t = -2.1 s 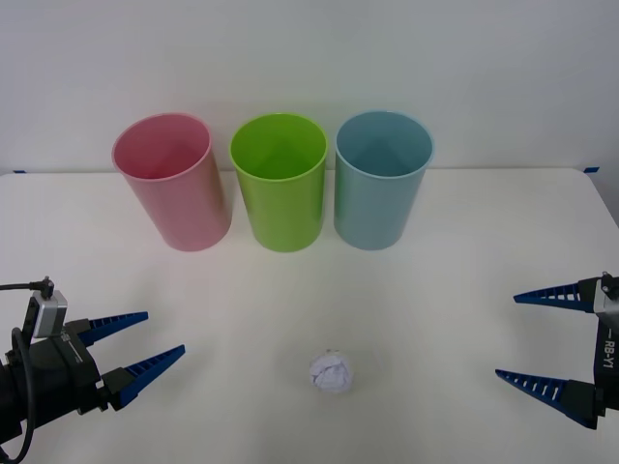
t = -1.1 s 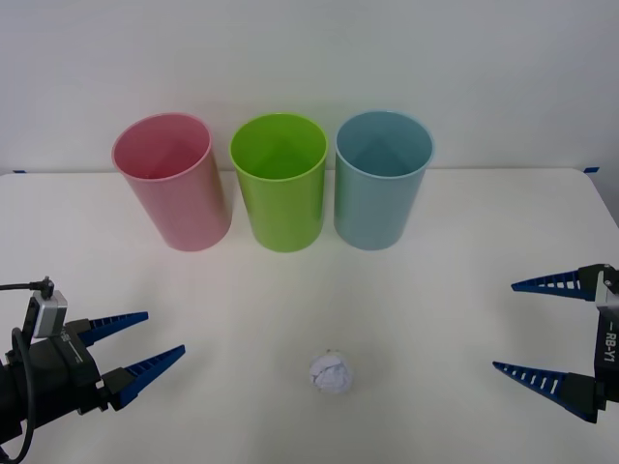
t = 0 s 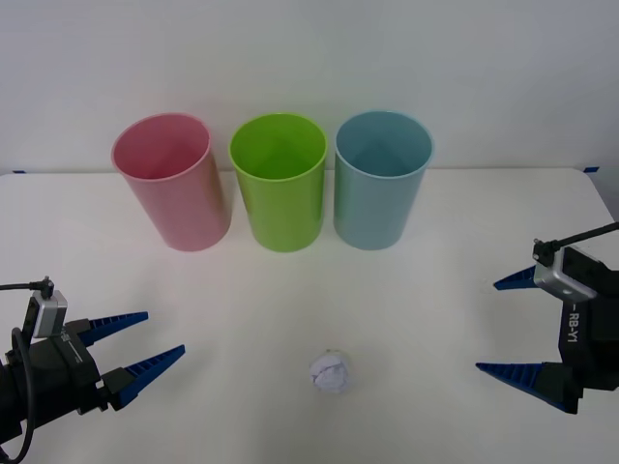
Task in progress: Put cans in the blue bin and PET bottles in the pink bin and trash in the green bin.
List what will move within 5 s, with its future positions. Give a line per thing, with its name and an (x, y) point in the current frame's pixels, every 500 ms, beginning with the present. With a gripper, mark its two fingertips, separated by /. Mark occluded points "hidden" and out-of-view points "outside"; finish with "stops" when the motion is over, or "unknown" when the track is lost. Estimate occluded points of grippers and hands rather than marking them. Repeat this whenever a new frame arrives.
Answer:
robot's right gripper: (484, 364)/(500, 290) (443, 367)/(460, 297) (415, 365)/(431, 299) (389, 381)/(405, 316) (365, 387)/(382, 324) (349, 390)/(367, 329) (336, 397)/(355, 336) (319, 399)/(338, 340) (318, 404)/(337, 345) stops

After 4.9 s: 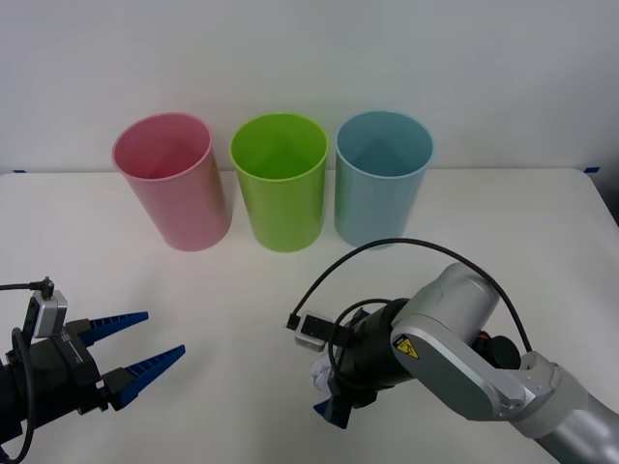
crumpled white paper ball: (331, 372) (333, 367) (335, 362) (339, 353) (363, 302) (387, 250) (397, 198) (362, 145) (323, 107) (294, 98) (282, 106)
robot's right gripper: (316, 406)/(333, 347) (323, 388)/(331, 360) (327, 379)/(329, 370) (333, 357)/(335, 348) (379, 324)/(382, 315) (395, 268)/(400, 259) (382, 202)/(387, 194) (342, 151)/(348, 144) (308, 108)/(315, 101) (281, 108)/(288, 102) (271, 112)/(278, 106)

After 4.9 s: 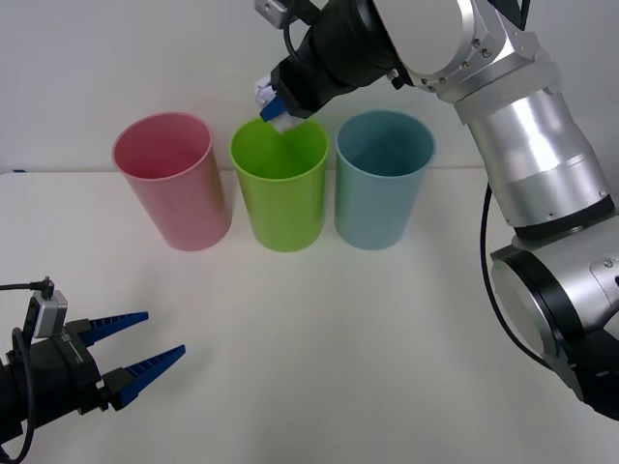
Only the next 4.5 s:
crumpled white paper ball: (281, 102) (282, 114) (282, 123) (281, 132) (282, 149) (284, 168) (286, 187) hidden hidden hidden
robot's right gripper: (272, 109)/(279, 104) (274, 121)/(280, 115) (272, 129)/(279, 124) (272, 137)/(279, 132) (273, 140)/(279, 134) (271, 144)/(282, 132) (257, 158)/(294, 117) (253, 144)/(293, 106) (284, 97)/(327, 60) (373, 179)/(403, 127)

